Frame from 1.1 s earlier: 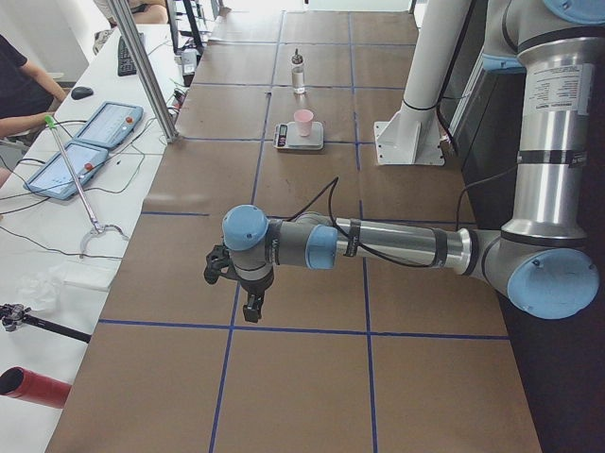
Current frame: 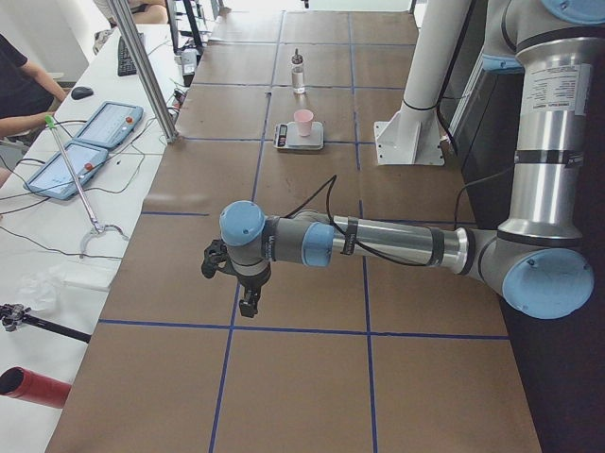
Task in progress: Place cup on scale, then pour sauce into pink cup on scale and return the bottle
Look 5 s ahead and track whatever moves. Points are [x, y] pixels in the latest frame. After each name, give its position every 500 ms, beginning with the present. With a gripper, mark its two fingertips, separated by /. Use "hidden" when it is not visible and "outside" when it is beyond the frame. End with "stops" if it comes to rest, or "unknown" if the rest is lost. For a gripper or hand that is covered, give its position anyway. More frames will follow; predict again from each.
robot's left gripper: [254, 311]/[264, 279] [249, 307]/[261, 276] [245, 302]/[258, 271] [240, 298]/[253, 268] [237, 296]/[250, 266] [237, 295]/[250, 265] [236, 292]/[249, 262] [236, 292]/[250, 262] stops

